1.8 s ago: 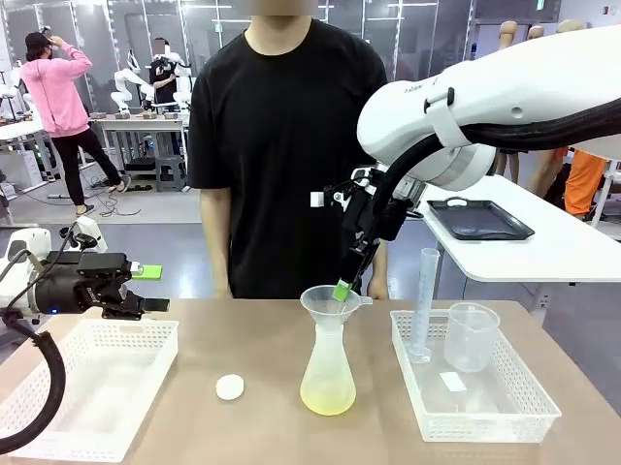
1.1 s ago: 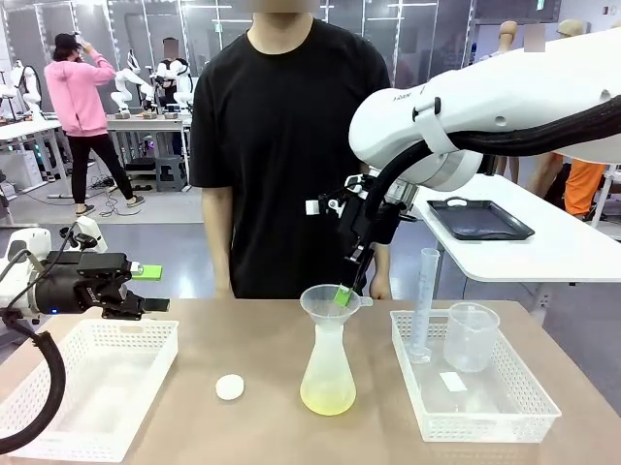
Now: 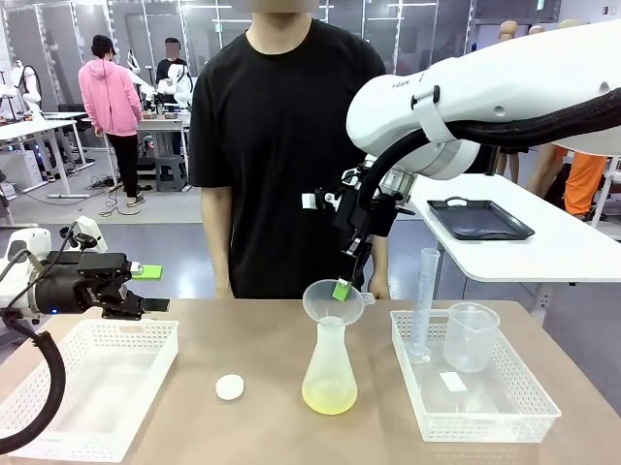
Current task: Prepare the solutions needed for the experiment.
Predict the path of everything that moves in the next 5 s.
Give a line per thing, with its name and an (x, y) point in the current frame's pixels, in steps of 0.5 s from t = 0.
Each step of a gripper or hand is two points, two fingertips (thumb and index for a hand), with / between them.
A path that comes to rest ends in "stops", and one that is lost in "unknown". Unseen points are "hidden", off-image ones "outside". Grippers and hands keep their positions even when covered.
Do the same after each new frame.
clear plastic funnel: (333, 306) (335, 296) (337, 280) (343, 268) (364, 264) (430, 263) (468, 276) (467, 311) (466, 347) (461, 355) (486, 400)
conical flask with yellow liquid: (330, 371) (330, 371) (330, 371) (330, 371) (330, 371) (330, 371) (326, 360) (315, 332) (304, 304) (315, 294) (321, 297)
white screw cap: (230, 387) (230, 387) (230, 387) (230, 387) (230, 387) (230, 387) (230, 387) (230, 387) (230, 387) (230, 387) (286, 261)
right gripper: (339, 298)/(344, 295) (341, 287)/(346, 284) (342, 270)/(348, 267) (348, 256)/(353, 253) (369, 252)/(375, 249) (436, 250)/(442, 247) (476, 263)/(482, 260) (475, 299)/(481, 296) (475, 334)/(480, 331) (468, 344)/(475, 342) (463, 343)/(475, 344)
hand on the left: (232, 312)/(226, 322) (232, 312)/(226, 322) (232, 312)/(226, 322) (232, 312)/(226, 321) (233, 309)/(227, 319) (234, 304)/(228, 313) (234, 299)/(229, 308) (234, 294)/(230, 303) (234, 290)/(230, 297) (241, 362)/(225, 384) (288, 243)/(287, 273)
hand on the right: (370, 297)/(376, 308) (370, 297)/(376, 308) (369, 297)/(375, 308) (364, 291)/(371, 301) (348, 277)/(354, 288) (331, 308)/(345, 322) (320, 315)/(335, 331) (318, 286)/(323, 305) (316, 258)/(310, 279) (318, 246)/(311, 265) (320, 247)/(319, 265)

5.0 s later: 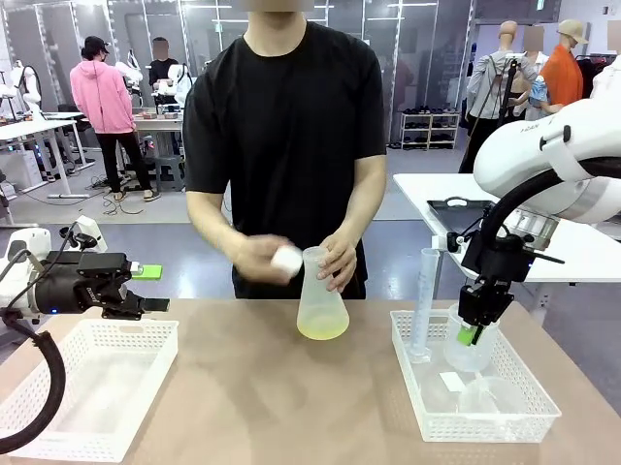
clear plastic funnel: (486, 400) (464, 394) (475, 397) (493, 403) (497, 404) (497, 404) (497, 404) (497, 404) (497, 404) (497, 404) (497, 393)
conical flask with yellow liquid: (321, 297) (315, 290) (315, 289) (315, 290) (305, 327) (291, 374) stops
white screw cap: (286, 261) (306, 246) (313, 244) (316, 246) (306, 283) (293, 328) stops
right gripper: (463, 343)/(475, 344) (463, 343)/(475, 344) (463, 333)/(475, 336) (464, 321)/(475, 326) (468, 292)/(478, 315) (474, 259)/(480, 304) (472, 241)/(477, 294) (466, 240)/(470, 295) stops
hand on the left: (288, 243)/(287, 273) (302, 242)/(307, 244) (306, 242)/(314, 245) (307, 242)/(317, 252) (307, 277)/(304, 293) (306, 320)/(288, 341) (278, 278)/(273, 287) (217, 286)/(213, 294) (282, 296)/(279, 307) (346, 307)/(346, 321) (400, 316)/(403, 332)
hand on the right: (320, 247)/(319, 265) (317, 238)/(312, 264) (318, 237)/(314, 264) (321, 237)/(317, 265) (343, 253)/(342, 272) (371, 272)/(372, 281) (359, 281)/(360, 291) (351, 287)/(351, 294) (369, 279)/(368, 286) (386, 272)/(386, 279) (405, 268)/(406, 275)

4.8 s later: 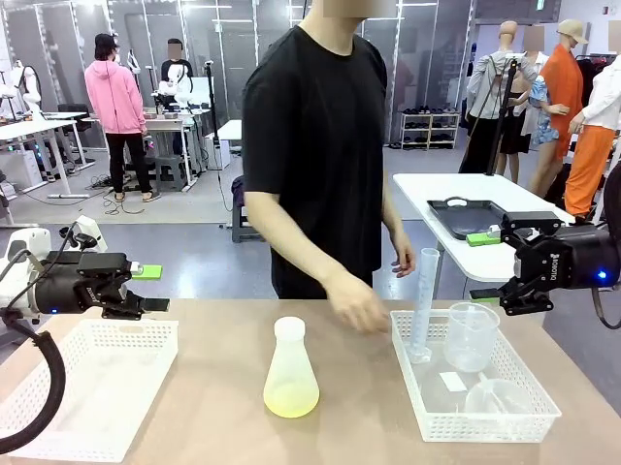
clear plastic funnel: (497, 404) (497, 377) (497, 349) (481, 278) (470, 211) (485, 213) (489, 217) stops
white perforated basket: (470, 378) (471, 353) (472, 328) (462, 263) (456, 202) (472, 207) (476, 211) stops
clear graduated cylinder: (423, 307) (427, 287) (432, 267) (429, 219) (432, 174) (449, 179) (453, 186) stops
clear plastic beaker: (471, 337) (474, 317) (477, 297) (465, 241) (458, 188) (475, 193) (479, 200) stops
left gripper: (161, 272)/(169, 305) (170, 289)/(168, 309) (180, 306)/(167, 312) (171, 320)/(161, 311) (161, 331)/(155, 309) (156, 343)/(160, 310) (151, 352)/(163, 312) (159, 348)/(172, 309) (168, 340)/(181, 302) (174, 332)/(188, 295) (203, 336)/(221, 295)
hand on the left: (385, 313)/(386, 329) (422, 321)/(428, 336) (458, 330)/(470, 342) (467, 270)/(471, 282) (472, 207)/(468, 219) (486, 209)/(480, 222) (491, 216)/(484, 228) (493, 217)/(484, 230) (494, 217)/(486, 229) stops
hand on the right: (397, 267)/(396, 274) (417, 268)/(422, 277) (437, 268)/(448, 280) (435, 224)/(443, 234) (434, 179)/(440, 187) (451, 183)/(459, 191) (454, 187)/(462, 195) (453, 188)/(461, 196) stops

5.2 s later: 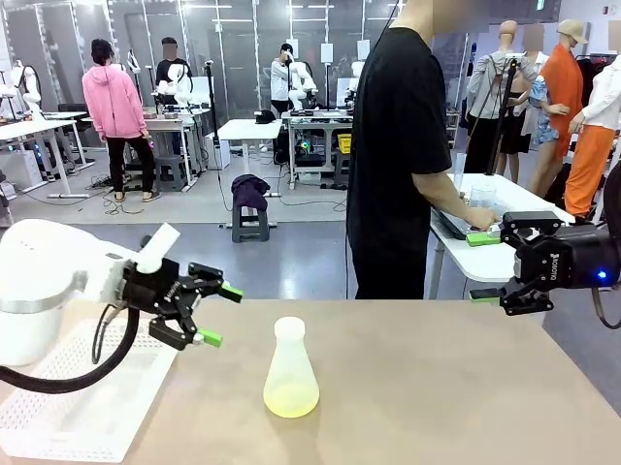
conical flask with yellow liquid: (291, 374) (291, 374) (291, 374) (291, 374) (291, 374) (291, 374) (291, 374) (292, 375) (292, 375) (292, 377) (278, 377)
white perforated basket: (92, 389) (92, 389) (92, 389) (92, 389) (94, 389) (97, 389) (100, 388) (102, 388) stops
left gripper: (220, 341)/(242, 296) (224, 348)/(244, 306) (237, 355)/(254, 317) (257, 357)/(271, 325) (268, 357)/(282, 328) (280, 361)/(294, 332) (288, 364)/(303, 335) (290, 365)/(306, 337) (293, 366)/(309, 340) (298, 363)/(311, 343) (296, 353)/(303, 344)

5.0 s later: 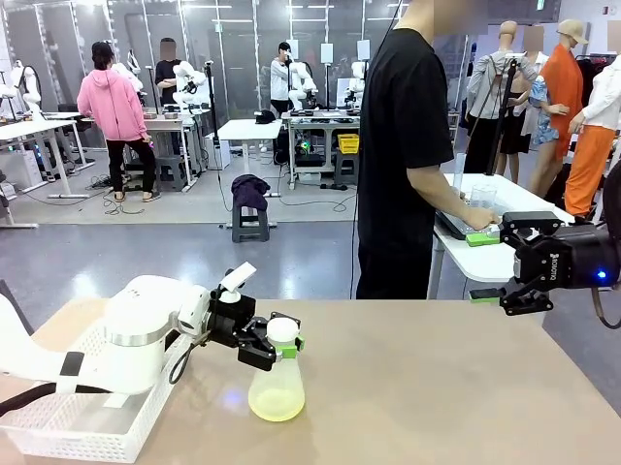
conical flask with yellow liquid: (278, 377) (271, 376) (242, 349) (201, 297) (128, 255) (36, 266) (33, 318) (51, 341) (71, 355) (88, 367) (99, 374)
white screw cap: (282, 329) (277, 328) (245, 302) (198, 250) (113, 206) (5, 212) (6, 269) (27, 295) (50, 310) (73, 323) (84, 330)
left gripper: (296, 353)/(303, 344) (290, 351)/(296, 342) (260, 325)/(268, 316) (217, 274)/(224, 264) (139, 228)/(145, 217) (34, 233)/(42, 221) (29, 288)/(38, 276) (52, 313)/(61, 302) (75, 326)/(82, 316) (94, 340)/(102, 329) (105, 348)/(113, 337)

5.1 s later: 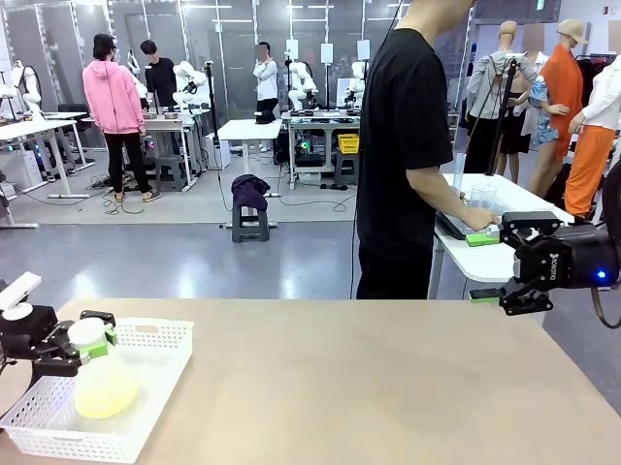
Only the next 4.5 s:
left gripper: (107, 350)/(115, 338) (104, 356)/(123, 330) (101, 356)/(122, 326) (101, 355)/(122, 326) (92, 354)/(113, 324) (54, 353)/(79, 323) (18, 325)/(45, 311) (20, 277)/(42, 299) (40, 288)/(49, 322) (25, 293)/(37, 330)

